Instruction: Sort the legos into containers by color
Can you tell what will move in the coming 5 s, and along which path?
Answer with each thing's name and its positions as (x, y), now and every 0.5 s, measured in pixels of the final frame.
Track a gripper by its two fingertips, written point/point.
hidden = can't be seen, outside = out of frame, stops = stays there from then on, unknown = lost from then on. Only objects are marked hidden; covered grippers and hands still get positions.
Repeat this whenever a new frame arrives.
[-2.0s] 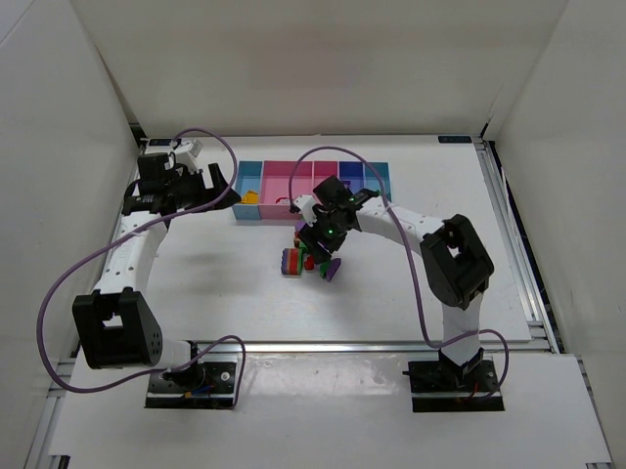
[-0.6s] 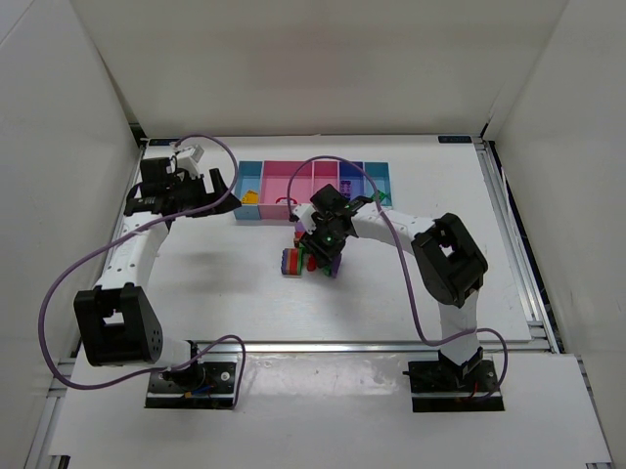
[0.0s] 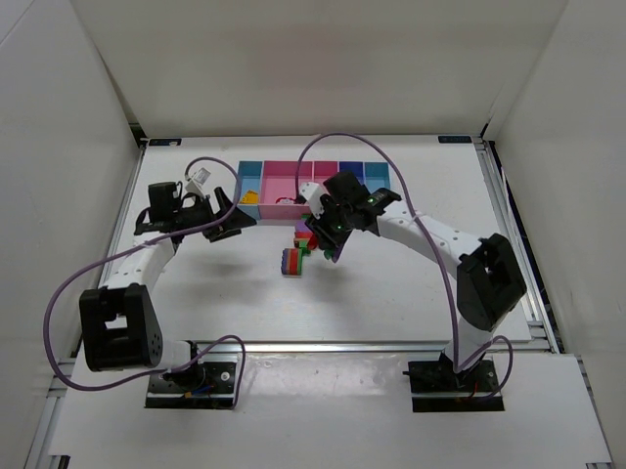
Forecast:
red lego brick: (312, 242) (298, 223) (290, 219) (284, 222) (284, 221) (274, 209) (264, 194) (263, 174) (274, 181) (285, 180) (296, 179)
rounded purple lego piece: (336, 252) (322, 237) (313, 234) (309, 236) (308, 235) hidden hidden hidden hidden hidden hidden
green lego brick: (328, 251) (314, 235) (306, 231) (301, 233) (300, 233) (341, 244) (379, 255) stops
robot's left gripper: (241, 229)/(255, 221) (265, 217)/(277, 212) (272, 212)/(285, 207) (283, 216)/(294, 212) (287, 215)/(292, 214) (282, 219)/(286, 216) (262, 197)/(266, 193) (259, 174)/(267, 172) (270, 182)/(280, 181) (270, 181)/(291, 181) (271, 166)/(294, 165)
robot's right gripper: (321, 247)/(326, 238) (304, 225)/(310, 217) (294, 227)/(299, 219) (293, 227)/(298, 219) (292, 226)/(298, 218) (293, 231)/(298, 223) (307, 246)/(312, 238) (324, 231)/(330, 223) (333, 217)/(340, 209) (348, 191)/(356, 184) (348, 185)/(356, 179)

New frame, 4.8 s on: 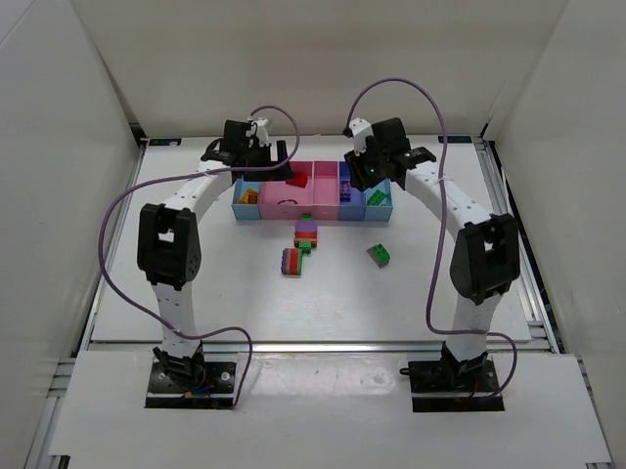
green lego brick: (379, 255) (379, 255) (379, 255) (379, 255) hidden (381, 257) (381, 257) (381, 257) (371, 246) (335, 206) (320, 199)
purple lego piece with orange pattern: (373, 258) (373, 258) (373, 258) (373, 258) hidden (376, 260) (376, 260) (375, 260) (364, 248) (327, 207) (311, 200)
robot's left gripper: (270, 177)/(294, 177) (259, 158)/(278, 155) (256, 171)/(274, 167) (252, 174)/(271, 172) (251, 174)/(270, 172) (251, 174)/(270, 172) (252, 176)/(271, 174) (252, 176)/(271, 173) (253, 177)/(272, 174) (279, 221)/(284, 220) (296, 206)/(297, 212)
robot's right gripper: (352, 184)/(360, 179) (348, 194)/(356, 189) (349, 201)/(364, 189) (373, 248)/(386, 234) (374, 266)/(388, 253) (371, 262)/(387, 249) (369, 257)/(383, 247) (371, 260)/(383, 251) (373, 258)/(381, 252) (331, 206)/(334, 205) (317, 198)/(317, 199)

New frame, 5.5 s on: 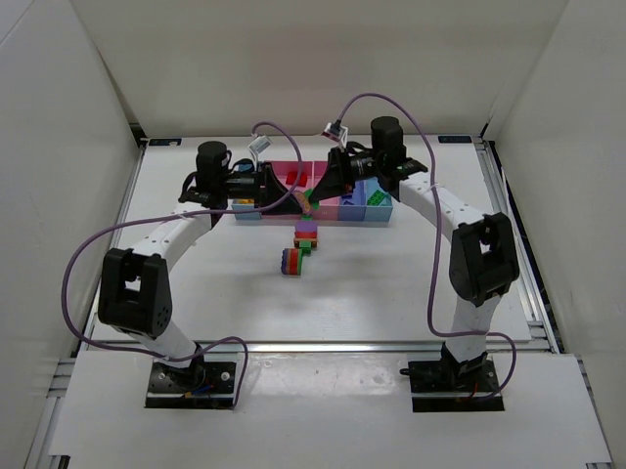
green lego brick: (311, 199) (310, 200) (325, 195) (352, 186) (373, 187) (381, 194) stops
purple lego piece with orange pattern: (303, 202) (303, 203) (302, 206) (301, 210) (296, 209) (285, 203) (284, 197) (293, 185) (332, 184) (347, 184) (353, 192)
robot's left gripper: (301, 203)/(303, 210) (302, 199)/(303, 203) (304, 200)/(304, 203) (302, 211)/(303, 213) (289, 207)/(295, 209) (276, 200)/(283, 201) (274, 194)/(280, 194) (287, 181)/(293, 182) (329, 176)/(336, 178) (344, 180)/(351, 183) (342, 178)/(356, 183)
robot's right gripper: (308, 198)/(308, 199) (306, 200)/(305, 200) (311, 198)/(310, 198) (351, 180)/(352, 180) (375, 184)/(383, 184) (380, 191)/(388, 190) (377, 188)/(386, 186) (370, 187)/(390, 183) (402, 168)/(426, 165) (406, 180)/(429, 178) (406, 183)/(428, 182)

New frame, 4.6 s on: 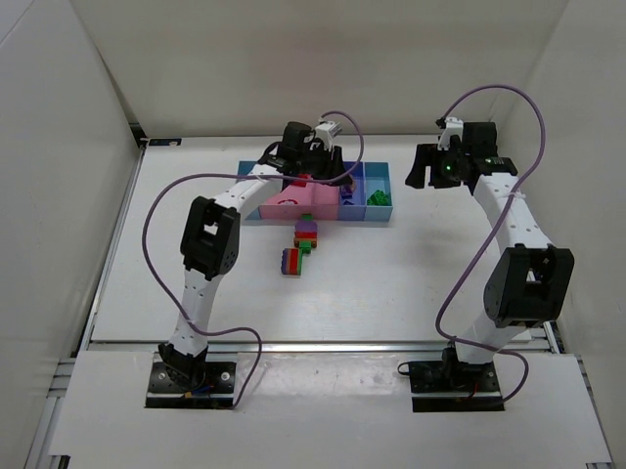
dark purple lego plate: (285, 261) (285, 261) (285, 261) (285, 261) (285, 261) (285, 261) (285, 261) (285, 261) (285, 247) (281, 207) (268, 215)
brown lego plate: (290, 261) (290, 261) (290, 261) (290, 261) (290, 261) (290, 261) (290, 261) (290, 261) (290, 248) (286, 209) (274, 217)
red and green lego stack: (296, 261) (296, 261) (296, 261) (296, 261) (296, 261) (296, 261) (296, 261) (296, 261) (296, 261) hidden (282, 220)
robot's left gripper: (345, 179)/(352, 182) (341, 177)/(356, 183) (278, 125)/(296, 128) (217, 173)/(237, 171) (193, 181)/(218, 175) (192, 188)/(218, 181) (192, 188)/(218, 182) (191, 188)/(217, 182) (197, 205)/(217, 195) (231, 231)/(243, 221) (244, 212)/(253, 205)
robot's right gripper: (406, 181)/(429, 180) (405, 183)/(427, 182) (361, 218)/(372, 202) (320, 251)/(318, 228) (295, 276)/(295, 252) (294, 272)/(297, 247) (290, 272)/(293, 247) (291, 271)/(293, 253) (291, 264)/(294, 245) (286, 218)/(294, 199) (274, 226)/(280, 206)

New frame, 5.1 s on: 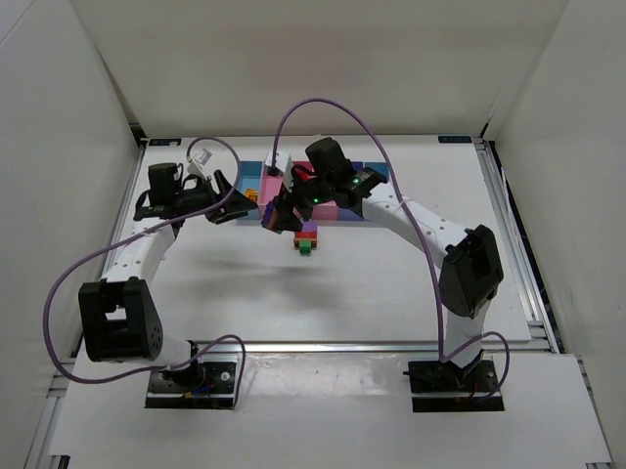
dark purple lego plate: (267, 216) (264, 216) (260, 212) (256, 209) (254, 207) (257, 210) (260, 212) (264, 213) (268, 210) (269, 207) (270, 204)
brown lego plate: (273, 218) (270, 218) (266, 214) (262, 209) (260, 207) (263, 210) (265, 212) (269, 213) (274, 210) (275, 207) (276, 204)
red and green lego stack: (281, 221) (278, 221) (288, 223) (299, 224) (309, 231) (316, 245) (323, 260) (324, 268) (318, 267) stops
robot's left gripper: (247, 211)/(257, 204) (264, 208)/(272, 203) (267, 207)/(272, 204) (266, 208)/(270, 204) (255, 198)/(259, 194) (262, 199)/(267, 196) (263, 201)/(267, 198) (266, 203)/(269, 202) (273, 198)/(274, 200) (274, 195)/(275, 198) (274, 191)/(275, 194)
robot's right gripper: (273, 227)/(278, 207) (269, 227)/(274, 206) (270, 226)/(274, 206) (272, 228)/(276, 207) (307, 234)/(314, 215) (318, 243)/(324, 224) (334, 268)/(340, 250) (319, 252)/(324, 235) (300, 211)/(300, 203) (286, 205)/(284, 198) (277, 210)/(275, 203)

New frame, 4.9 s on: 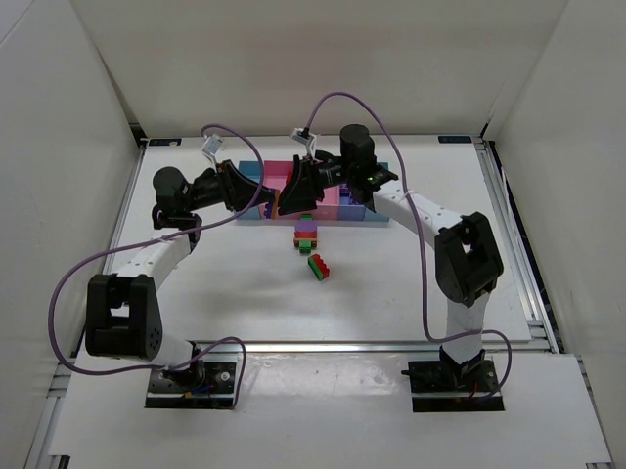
dark purple lego plate: (270, 204) (270, 204) (271, 203) (269, 203) (264, 200) (258, 197) (252, 195) (248, 193) (262, 189) (293, 180) (321, 173)
brown lego plate: (276, 204) (276, 204) (277, 203) (275, 203) (296, 199) (319, 195) (327, 192) (328, 194) stops
robot's left gripper: (274, 192)/(275, 195) (274, 190)/(275, 193) (276, 191)/(277, 194) (273, 190)/(274, 193) (264, 186)/(266, 188) (261, 186)/(264, 187) (253, 183)/(257, 183) (248, 183)/(253, 183) (251, 179)/(256, 179) (296, 170)/(301, 171) (331, 164)/(337, 166)
robot's right gripper: (278, 211)/(275, 203) (274, 207)/(273, 202) (273, 205)/(272, 201) (273, 205)/(272, 202) (295, 202)/(295, 199) (316, 198)/(320, 195) (324, 180)/(330, 175) (326, 191)/(332, 187) (319, 191)/(336, 180) (370, 161)/(396, 148) (402, 183)/(430, 176)

